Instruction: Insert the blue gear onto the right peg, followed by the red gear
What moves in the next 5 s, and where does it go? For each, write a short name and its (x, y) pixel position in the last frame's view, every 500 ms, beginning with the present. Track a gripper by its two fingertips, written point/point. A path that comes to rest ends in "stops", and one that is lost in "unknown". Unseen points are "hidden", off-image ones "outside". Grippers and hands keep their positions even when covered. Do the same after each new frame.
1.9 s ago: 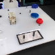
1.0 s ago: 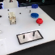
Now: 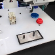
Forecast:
blue gear: (35, 15) (35, 15) (35, 16) (36, 15) (38, 13) (39, 13) (40, 13) (40, 16) (39, 22) (39, 28) (36, 31)
gripper: (30, 12)/(41, 12) (27, 19)/(38, 18) (27, 19)/(38, 18) (30, 19)/(37, 18) (31, 16)/(39, 15) (32, 14)/(41, 14) (33, 14)/(43, 13) (31, 17)/(43, 16) (30, 24)/(43, 23) (29, 32)/(42, 30) (26, 35)/(38, 34)

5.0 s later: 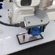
blue gear: (36, 31) (36, 30) (35, 31) (35, 31) (35, 31) (35, 31) (35, 31) (36, 30) (35, 32) (34, 34) (34, 35)
gripper: (26, 35)/(38, 34) (26, 34)/(39, 32) (25, 35)/(38, 33) (25, 34)/(38, 33) (25, 34)/(38, 33) (25, 35)/(37, 33) (25, 34)/(38, 33) (25, 33)/(38, 32) (24, 35)/(37, 34) (24, 39)/(36, 37) (22, 38)/(40, 36)

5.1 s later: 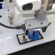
red gear: hidden (40, 21) (40, 21) (40, 21) (40, 21) (40, 21) (40, 21) (42, 20) (44, 17) (42, 15) (40, 18)
gripper: (23, 36)/(41, 34) (25, 27)/(42, 25) (30, 23)/(45, 21) (34, 21)/(48, 20) (34, 24)/(46, 23) (33, 26)/(45, 24) (33, 26)/(45, 24) (37, 25)/(43, 24) (39, 19)/(46, 18) (37, 17)/(44, 17) (32, 19)/(41, 18)

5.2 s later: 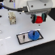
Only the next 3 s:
red gear: (39, 20) (39, 26) (37, 30) (36, 31) (36, 31) (35, 31) (35, 32)
gripper: (32, 21)/(41, 21) (31, 29)/(41, 28) (29, 34)/(38, 33) (28, 35)/(37, 34) (28, 35)/(37, 34) (28, 34)/(37, 33) (26, 36)/(35, 35)

